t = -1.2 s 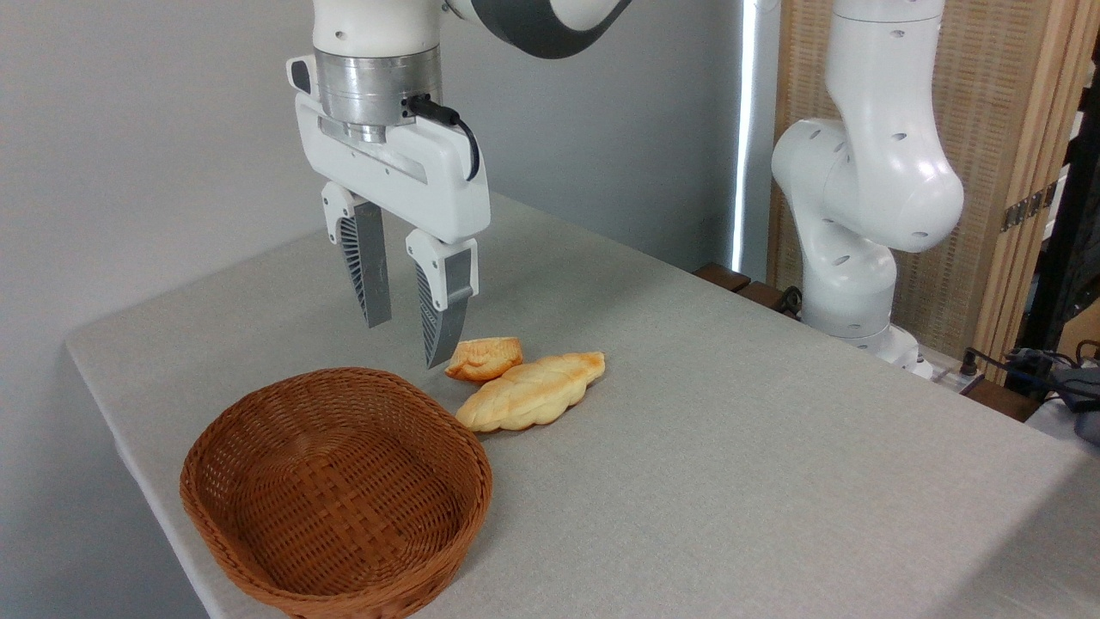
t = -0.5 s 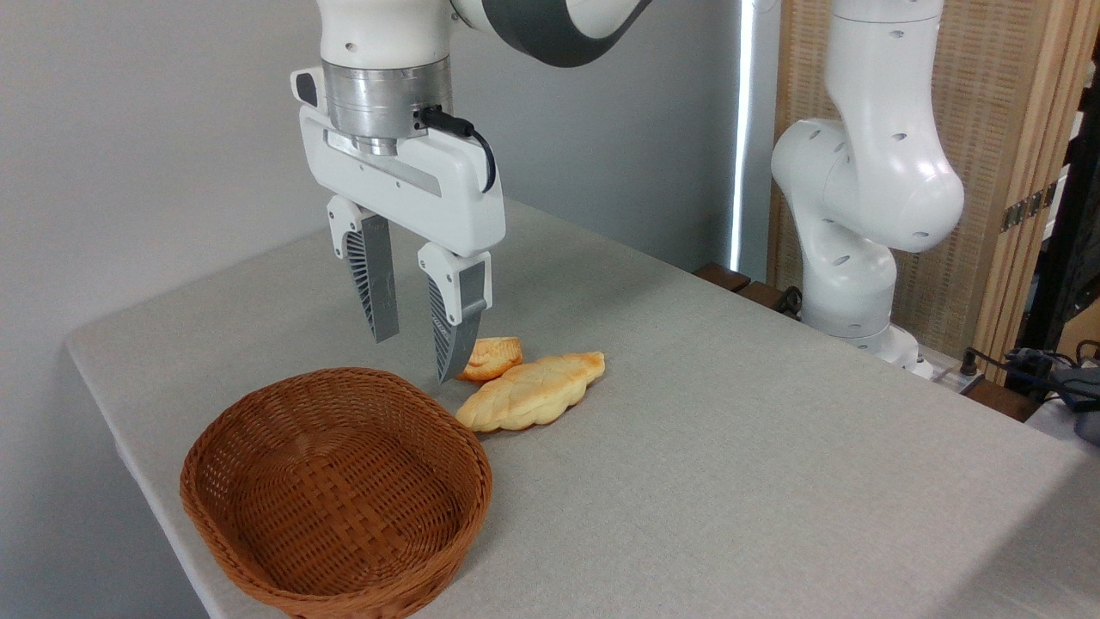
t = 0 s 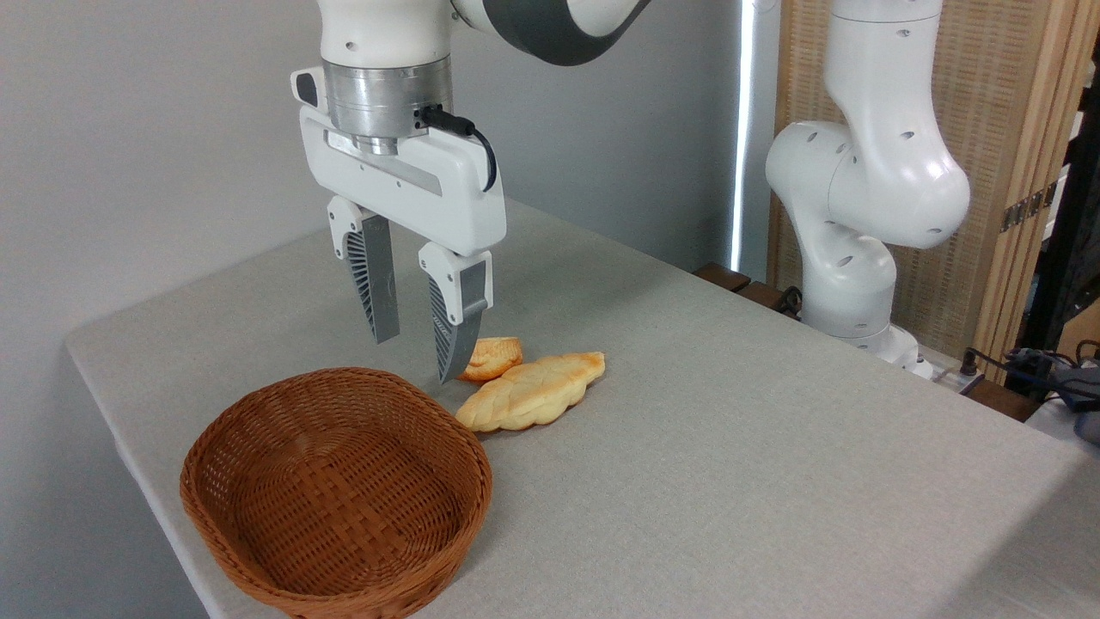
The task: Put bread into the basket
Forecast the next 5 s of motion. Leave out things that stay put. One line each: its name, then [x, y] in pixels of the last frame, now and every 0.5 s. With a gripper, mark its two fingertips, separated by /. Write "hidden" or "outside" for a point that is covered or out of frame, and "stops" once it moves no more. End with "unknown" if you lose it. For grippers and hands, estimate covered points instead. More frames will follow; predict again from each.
small round bread: [485, 359] [485, 359] [485, 359] [485, 359] [485, 359] [485, 359] [483, 362] [479, 364] [475, 366] [448, 338] [414, 303]
robot gripper: [452, 378]/[385, 339] [447, 355]/[400, 319] [443, 331]/[415, 300] [438, 308]/[430, 280] [470, 324]/[471, 290] [484, 349]/[489, 313] [485, 362]/[494, 328] [479, 380]/[492, 342] [474, 379]/[487, 348] [447, 348]/[459, 322] [414, 309]/[424, 289]

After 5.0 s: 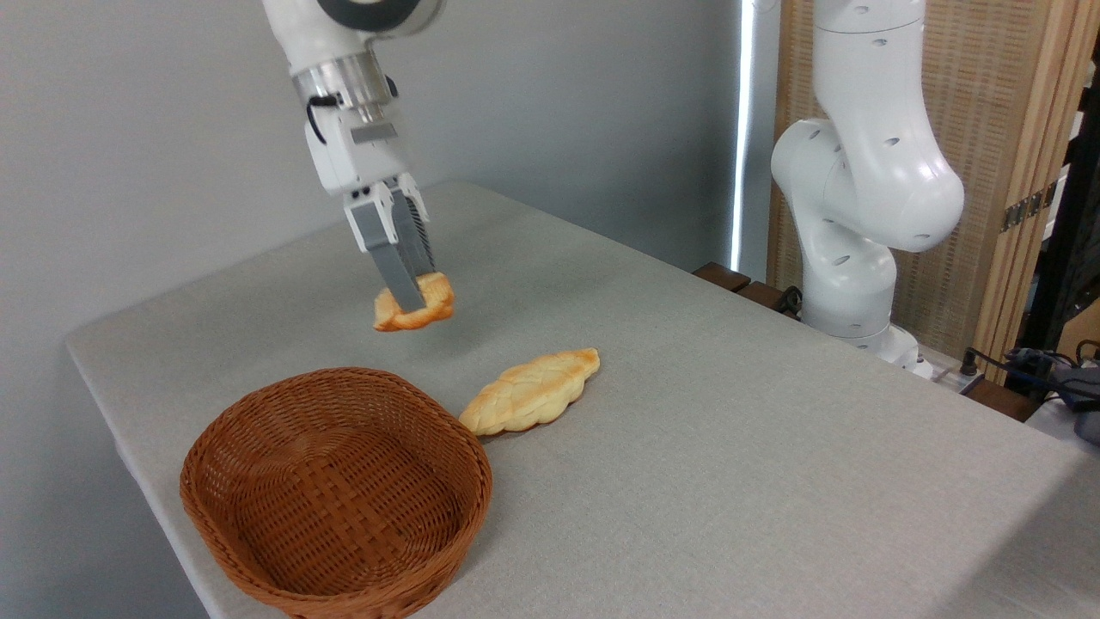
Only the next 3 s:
small round bread: [414, 303] [366, 339] [318, 399] [322, 430] [332, 452] stops
robot gripper: [414, 309]/[424, 289] [382, 349]/[373, 327] [338, 410]/[326, 384] [334, 426]/[316, 394] [349, 406]/[316, 367] [398, 380]/[344, 344] [428, 383]/[366, 347]

